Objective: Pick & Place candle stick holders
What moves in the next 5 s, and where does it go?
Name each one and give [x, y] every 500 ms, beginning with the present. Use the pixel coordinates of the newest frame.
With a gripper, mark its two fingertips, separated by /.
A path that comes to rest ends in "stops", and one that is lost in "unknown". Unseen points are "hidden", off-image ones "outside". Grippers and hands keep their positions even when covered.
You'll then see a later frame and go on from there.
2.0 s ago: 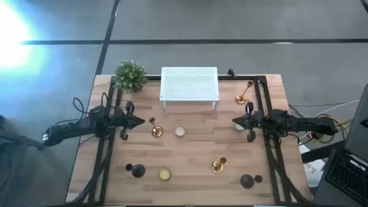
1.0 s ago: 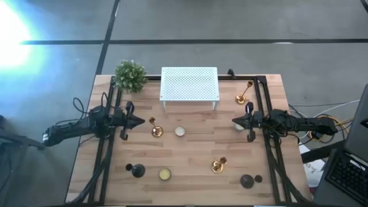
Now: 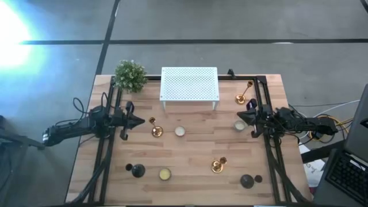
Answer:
gold candlestick holder: [244, 94] [244, 94] [244, 94] [244, 94] [244, 94] [244, 94] [244, 94] [241, 94] [240, 85] [235, 74] [223, 68]
robot's right gripper: [237, 113]/[237, 113] [230, 119]/[230, 119] [223, 105]/[223, 105] [239, 99]/[240, 99] [241, 97]/[245, 95] [240, 96]/[247, 95] [238, 91]/[245, 90] [239, 88]/[242, 87] [238, 79]/[238, 79] [233, 68]/[233, 68] [216, 64]/[216, 64]

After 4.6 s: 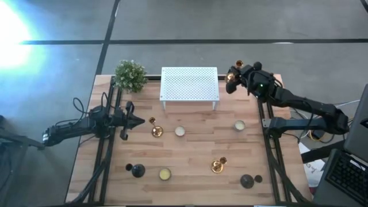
gold candlestick holder: [233, 72] [220, 67] [209, 63] stops
robot's right gripper: [231, 67]/[231, 67] [213, 62]/[213, 62] [206, 56]/[206, 56] [207, 59]/[207, 59] [205, 59]/[205, 59] [206, 60]/[206, 60] [206, 60]/[206, 60] [205, 61]/[207, 59] [204, 64]/[210, 59] [221, 69]/[227, 62] [232, 103]/[234, 96]

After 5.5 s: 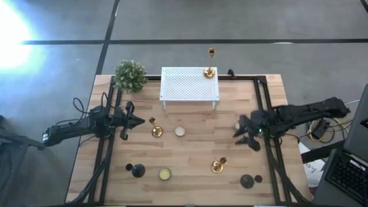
gold candlestick holder: [219, 165] [219, 165] [219, 165] [218, 166] [212, 153] [206, 140] [197, 113] [187, 91] [186, 82] [187, 78] [193, 77]
robot's right gripper: [235, 144]/[233, 139] [227, 157]/[225, 152] [222, 169]/[219, 163] [216, 170]/[215, 167] [213, 160]/[213, 160] [205, 142]/[205, 141] [196, 107]/[196, 107] [184, 86]/[184, 86] [187, 68]/[187, 68] [185, 72]/[185, 72] [191, 73]/[191, 73]

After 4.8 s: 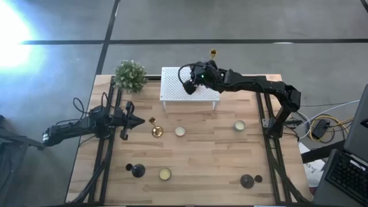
gold candlestick holder: [193, 77] [193, 78] [190, 82] [190, 101] [189, 115] [189, 122] [188, 122] [188, 122] [188, 122] [188, 120] [187, 102]
robot's left gripper: [145, 122]/[145, 122] [145, 122]/[145, 122] [145, 122]/[145, 122] [145, 121]/[145, 121] [145, 112]/[145, 113] [159, 111]/[159, 117] [183, 121]/[182, 126] [190, 119]/[189, 125] [190, 120]/[190, 121] [190, 119]/[190, 119] [191, 105]/[191, 105]
robot's right gripper: [191, 73]/[191, 73] [190, 72]/[190, 72] [187, 78]/[187, 78] [185, 100]/[185, 100] [186, 122]/[186, 121] [185, 121]/[185, 121] [186, 121]/[186, 121] [185, 121]/[185, 121] [185, 120]/[185, 120] [190, 116]/[190, 115] [211, 105]/[212, 101]

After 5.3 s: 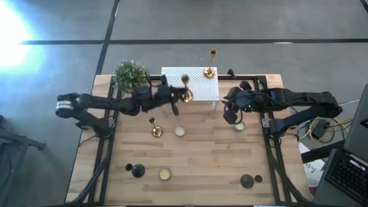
gold candlestick holder: [186, 90] [187, 69] [191, 65] stops
robot's left gripper: [186, 84]/[186, 85] [189, 66]/[189, 66] [192, 62]/[192, 62] [190, 60]/[190, 60] [190, 61]/[190, 61] [191, 62]/[191, 62] [191, 63]/[193, 65] [182, 63]/[186, 68] [161, 90]/[161, 95] [150, 120]/[149, 125] [146, 119]/[146, 124]
robot's right gripper: [222, 102]/[223, 99] [226, 103]/[227, 101] [226, 104]/[227, 102] [226, 104]/[227, 103] [225, 103]/[226, 102] [225, 103]/[226, 102] [225, 103]/[226, 102] [225, 103]/[226, 102] [237, 112]/[237, 110] [264, 107]/[264, 106] [265, 105]/[265, 104]

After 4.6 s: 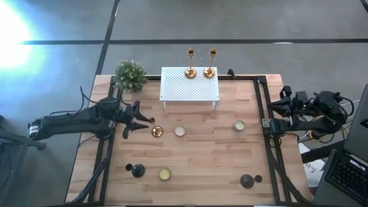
gold candlestick holder: [156, 128] [156, 128] [156, 128] [156, 128] [156, 128] [158, 124] [160, 120] [162, 116] [169, 97] [170, 75] [171, 66]
robot's left gripper: [150, 121]/[148, 125] [147, 120]/[146, 125] [151, 122]/[151, 126] [153, 121]/[153, 126] [156, 121]/[156, 125] [157, 124]/[157, 124] [158, 122]/[158, 122] [160, 112]/[160, 112] [168, 91]/[168, 91] [169, 67]/[169, 67] [172, 60]/[172, 60]
robot's right gripper: [267, 106]/[267, 105] [264, 105]/[264, 105] [262, 105]/[262, 104] [262, 104]/[262, 103] [262, 101]/[262, 100] stops

